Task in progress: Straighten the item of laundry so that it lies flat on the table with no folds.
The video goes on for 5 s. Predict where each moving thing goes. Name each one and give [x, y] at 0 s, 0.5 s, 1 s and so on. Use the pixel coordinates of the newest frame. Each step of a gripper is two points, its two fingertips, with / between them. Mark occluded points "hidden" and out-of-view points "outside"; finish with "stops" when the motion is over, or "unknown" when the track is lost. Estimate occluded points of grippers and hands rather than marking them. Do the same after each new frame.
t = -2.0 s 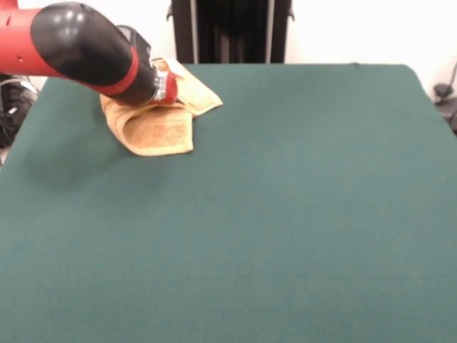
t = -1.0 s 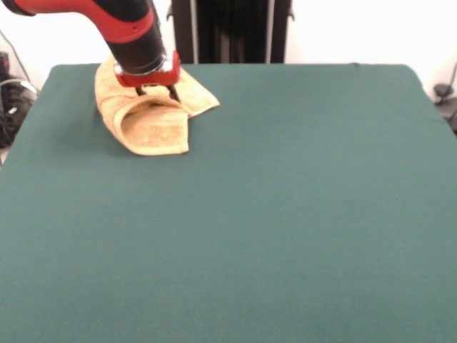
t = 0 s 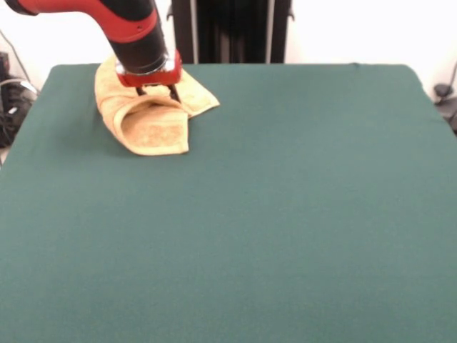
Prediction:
orange towel: [151, 106] [151, 106] [151, 106] [150, 106] [150, 107] [148, 110] [130, 126] [92, 150] [76, 160] stops
gripper: [174, 104]/[153, 105] [174, 104]/[153, 105] [174, 104]/[153, 105] [174, 103]/[153, 105] [174, 103]/[153, 105] [174, 105]/[152, 107] [160, 121]/[138, 122] [123, 153]/[99, 152] [102, 168]/[76, 166] [104, 170]/[78, 167] [120, 174]/[94, 172]

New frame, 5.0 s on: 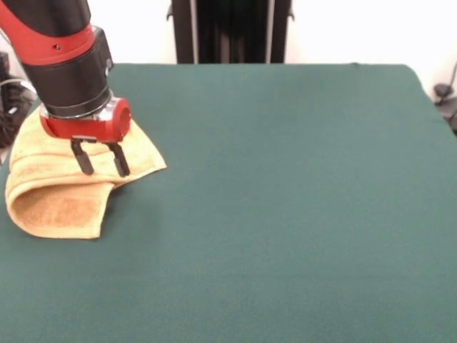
gripper: [120, 174]/[94, 172] [145, 198]/[118, 196] [182, 202]/[154, 198] [131, 142]/[107, 137] [49, 88]/[31, 82] [60, 108]/[40, 102] [72, 128]/[51, 122] [74, 162]/[54, 156] stops

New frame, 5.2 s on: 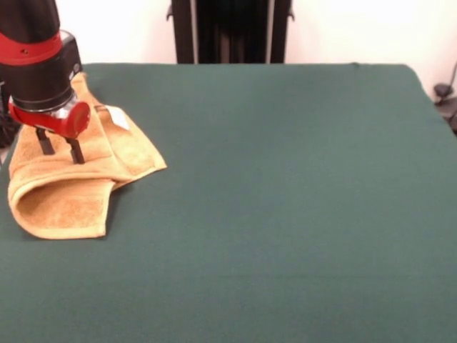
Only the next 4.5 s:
orange towel: [79, 161] [81, 162] [90, 170] [103, 184] [114, 193] [119, 194] stops
gripper: [76, 164]/[55, 157] [78, 165]/[56, 158] [87, 172]/[65, 164] [100, 186]/[78, 178] [114, 194]/[92, 186] [148, 198]/[128, 188] [183, 197]/[163, 187] [162, 182]/[145, 172] [90, 153]/[77, 142] [25, 143]/[13, 131]

